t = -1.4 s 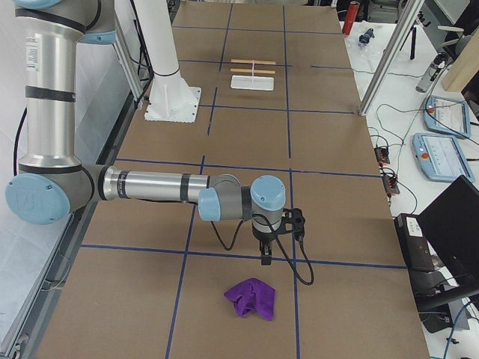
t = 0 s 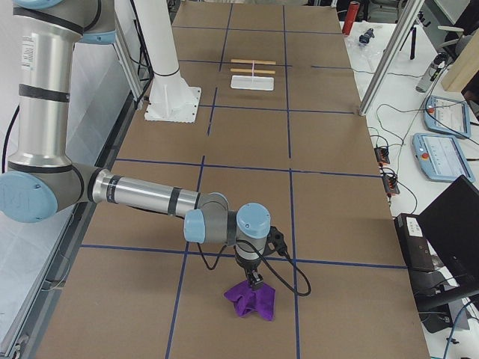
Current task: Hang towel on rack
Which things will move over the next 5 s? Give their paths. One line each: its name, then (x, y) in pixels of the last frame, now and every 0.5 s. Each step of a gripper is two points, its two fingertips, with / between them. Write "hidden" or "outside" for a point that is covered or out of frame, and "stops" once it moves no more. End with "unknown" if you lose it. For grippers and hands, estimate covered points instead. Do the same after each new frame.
purple towel: (252, 298) (253, 299) (253, 299) (257, 286) (275, 225) (287, 173) (284, 140) (280, 114) (273, 102) (266, 90) (262, 85)
right gripper: (254, 289)/(260, 285) (256, 292)/(261, 288) (258, 294)/(262, 292) (263, 281)/(266, 279) (282, 216)/(285, 214) (294, 160)/(297, 158) (289, 126)/(293, 125) (284, 101)/(287, 99) (275, 89)/(279, 87) (267, 77)/(271, 76) (264, 72)/(268, 71)
left gripper: outside outside outside outside outside outside outside (284, 41)/(284, 39) (283, 55)/(283, 52) (282, 68)/(282, 66) (277, 74)/(277, 72)

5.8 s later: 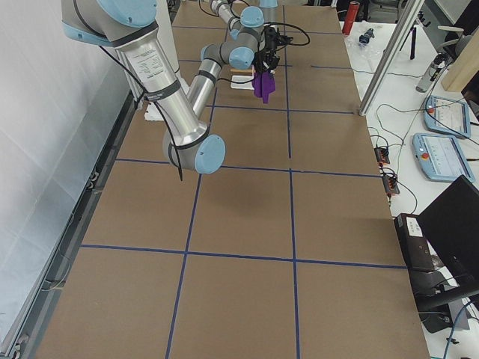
purple towel: (263, 85) (263, 80) (263, 76) (262, 71) (262, 66) stops
right gripper: (263, 73)/(269, 71) (267, 89)/(274, 86) (271, 105)/(278, 100) (277, 119)/(285, 115) (284, 134)/(293, 129) (288, 144)/(297, 139) (289, 151)/(299, 146) (291, 162)/(301, 157) (287, 210)/(297, 205) (282, 258)/(292, 254) (281, 276)/(290, 273)
left gripper: (272, 74)/(272, 73) (270, 69)/(270, 67) (268, 63)/(268, 62) (268, 60)/(268, 59) (268, 57)/(269, 55) (270, 53)/(271, 51) (274, 49)/(274, 46) (277, 45)/(277, 42) outside outside outside

